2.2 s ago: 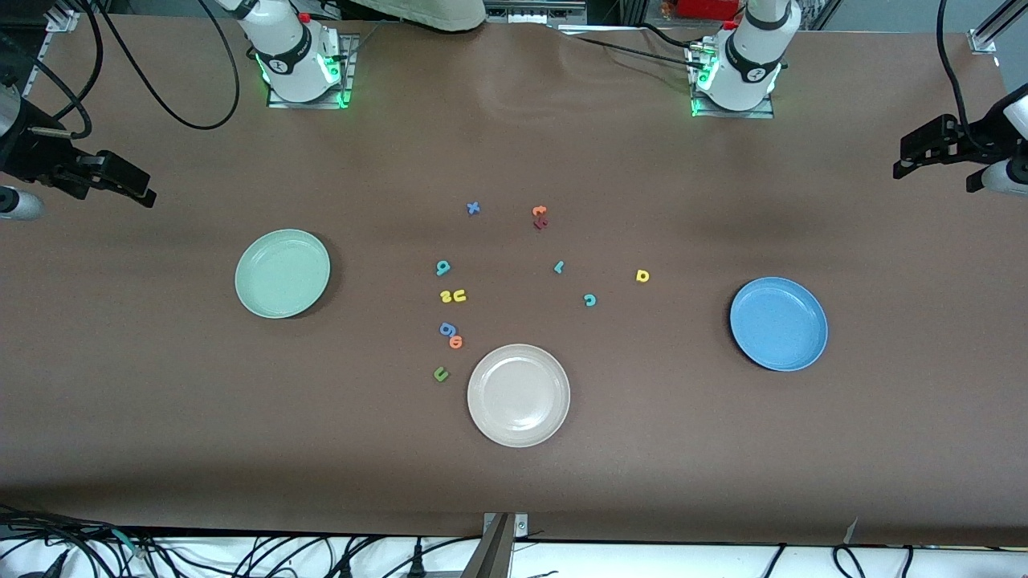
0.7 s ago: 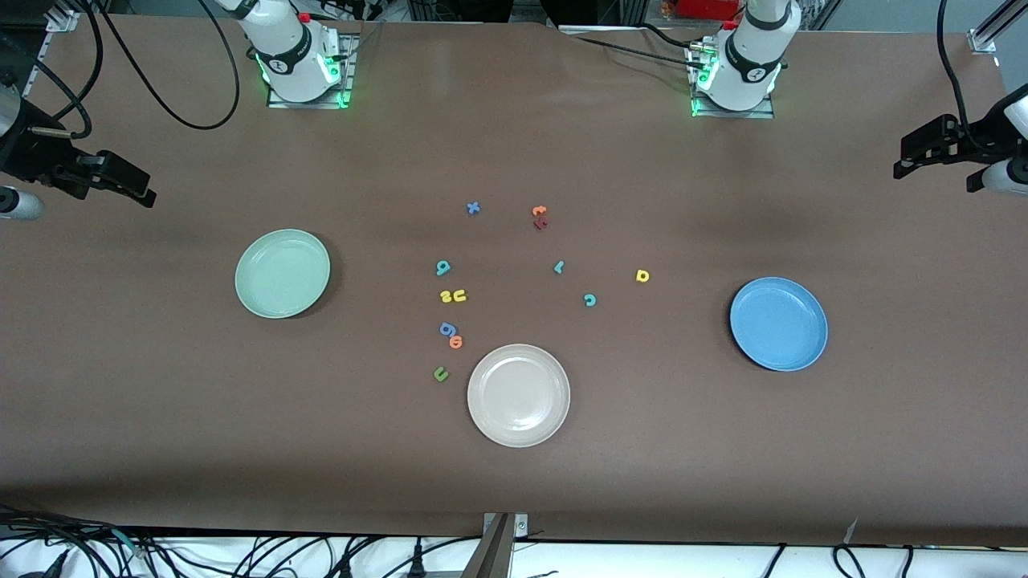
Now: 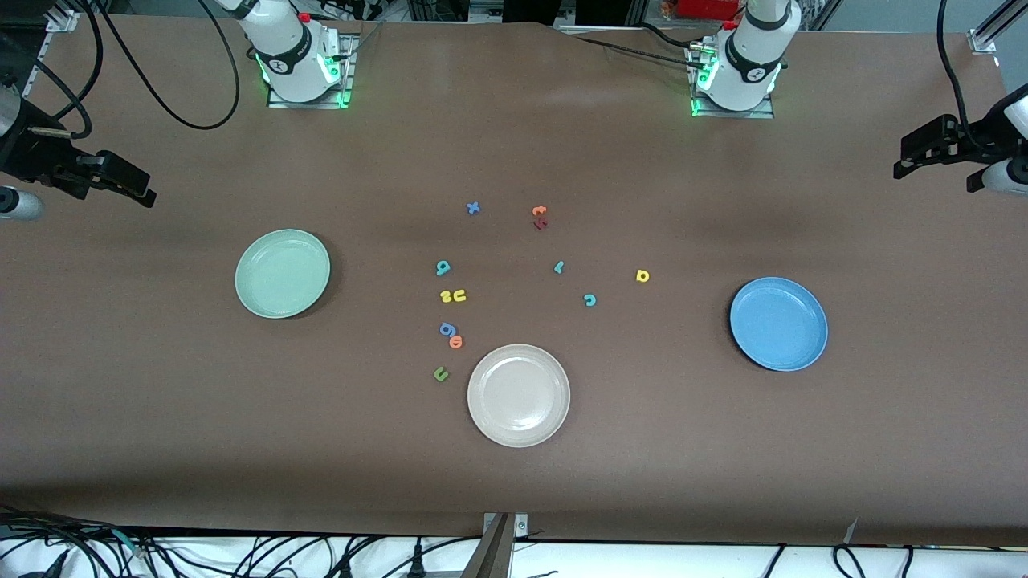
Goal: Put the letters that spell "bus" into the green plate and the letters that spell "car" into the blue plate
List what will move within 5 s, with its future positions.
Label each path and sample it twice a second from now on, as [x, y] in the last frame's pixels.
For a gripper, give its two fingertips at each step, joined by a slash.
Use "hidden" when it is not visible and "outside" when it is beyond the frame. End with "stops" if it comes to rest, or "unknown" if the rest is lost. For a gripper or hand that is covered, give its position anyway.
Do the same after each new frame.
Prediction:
robot's left gripper: [898, 169]/[966, 181] [898, 169]/[966, 181] [898, 169]/[966, 181] [899, 169]/[967, 181] [900, 169]/[968, 181] [902, 169]/[970, 181] [892, 173]/[958, 184] [814, 217]/[871, 231] [751, 238]/[799, 254] [703, 258]/[747, 275] [669, 269]/[709, 286]
robot's right gripper: [89, 194]/[150, 201] [89, 194]/[150, 201] [89, 193]/[150, 201] [129, 200]/[190, 203] [243, 224]/[299, 217] [336, 244]/[388, 245] [401, 248]/[441, 271] [427, 267]/[456, 296] [449, 271]/[467, 294] [455, 280]/[467, 300] [451, 285]/[463, 304]

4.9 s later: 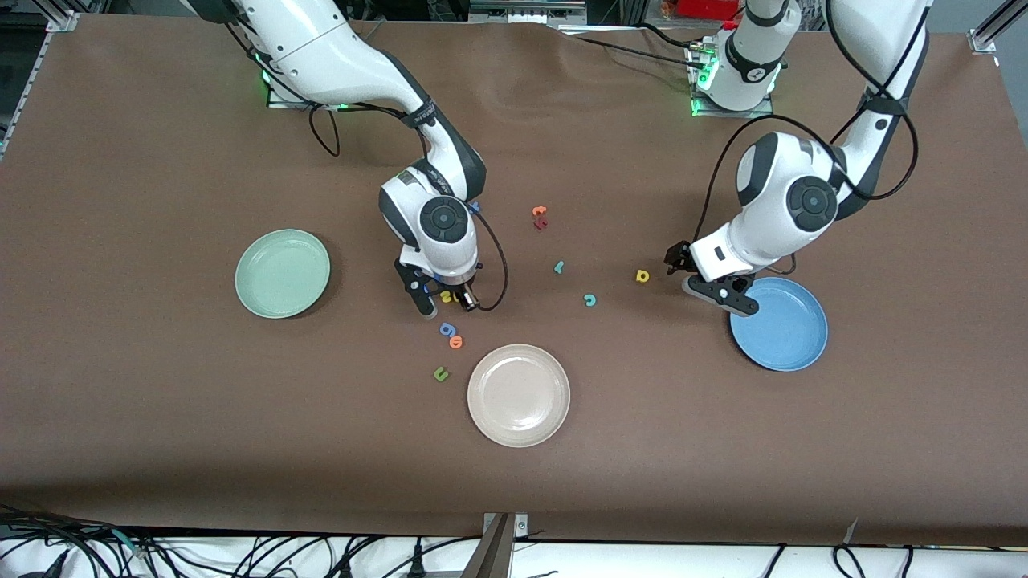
robot's left gripper: [673, 269]/[713, 286] [653, 268]/[690, 283] [630, 275]/[667, 290] [632, 268]/[668, 282] [632, 269]/[666, 282] [630, 267]/[664, 283] [635, 269]/[669, 285] [638, 275]/[660, 284] [645, 279]/[657, 284] [670, 291]/[682, 296] [727, 303]/[739, 309]
robot's right gripper: [453, 283]/[465, 303] [454, 290]/[462, 305] [457, 294]/[462, 304] [421, 292]/[429, 302] [319, 305]/[330, 313] [279, 279]/[290, 284] [265, 250]/[292, 262] [289, 253]/[335, 264] [376, 274]/[422, 270] [408, 296]/[448, 288] [433, 300]/[462, 291]

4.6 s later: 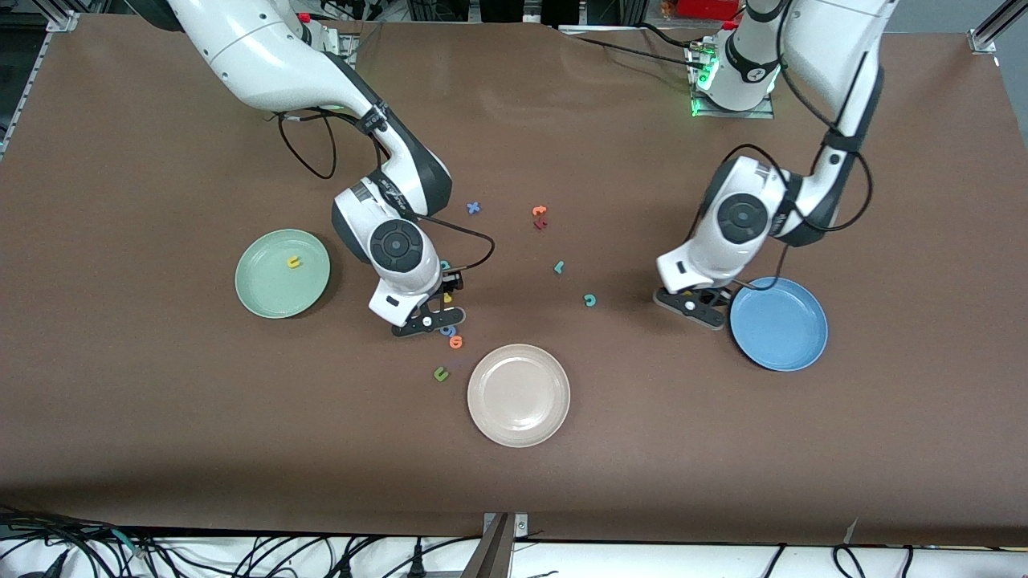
yellow letter s: [445, 295] hidden hidden hidden hidden hidden hidden hidden hidden [257, 271] [257, 271]
robot's left gripper: [679, 293]/[691, 299] [735, 303]/[748, 310] [789, 305]/[802, 310] [792, 298]/[805, 303] [786, 297]/[806, 304] [756, 298]/[781, 306] [678, 287]/[705, 290] [632, 293]/[657, 288] [594, 300]/[620, 290] [590, 307]/[615, 296] [585, 304]/[610, 293]
robot's right gripper: [410, 299]/[447, 290] [434, 300]/[462, 291] [435, 297]/[457, 290] [441, 296]/[450, 293] [377, 294]/[387, 292] [263, 286]/[273, 283] [244, 268]/[253, 266] [234, 269]/[263, 262] [270, 254]/[315, 252] [334, 237]/[377, 248] [414, 236]/[446, 263]

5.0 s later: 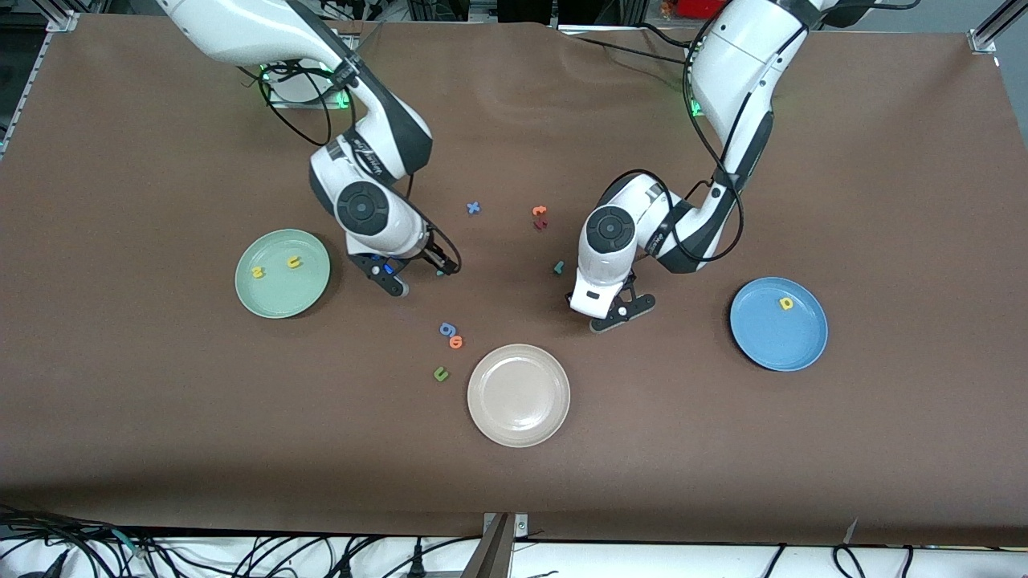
teal letter b: [442, 268] [442, 268] [442, 268] [441, 268] [435, 271] hidden hidden hidden [284, 287] stops
robot's left gripper: [585, 304]/[610, 293] [586, 304]/[609, 293] [580, 301]/[604, 290] [585, 298]/[596, 293] [594, 300]/[604, 297] [660, 312]/[671, 311] [736, 312]/[748, 315] [794, 307]/[805, 311] [788, 302]/[799, 306] [780, 299]/[805, 310] [755, 303]/[781, 312]
robot's right gripper: [412, 236]/[444, 263] [430, 244]/[453, 268] [429, 253]/[448, 276] [441, 261]/[449, 270] [431, 262]/[439, 270] [342, 271]/[354, 278] [272, 278]/[285, 283] [264, 275]/[292, 283] [243, 256]/[292, 268] [212, 267]/[269, 271] [177, 240]/[236, 240]

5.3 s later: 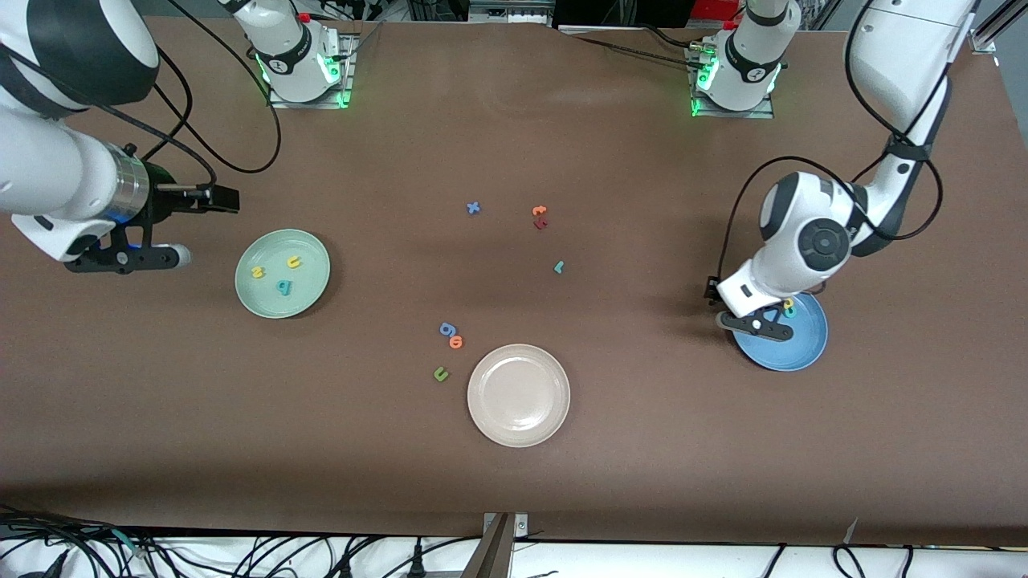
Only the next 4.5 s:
robot's left gripper: [715, 299]/[741, 305] [641, 275]/[672, 278] [581, 246]/[622, 253] [553, 243]/[591, 259] [557, 246]/[589, 263] [554, 251]/[581, 268] [557, 253]/[580, 268] [558, 256]/[576, 268] [555, 260]/[573, 271] [558, 264]/[564, 268]
robot's right gripper: [172, 209]/[233, 208] [172, 191]/[233, 191] [145, 199]/[205, 196] [148, 190]/[207, 187] [109, 192]/[171, 193] [113, 194]/[174, 194] [109, 193]/[170, 194] stops

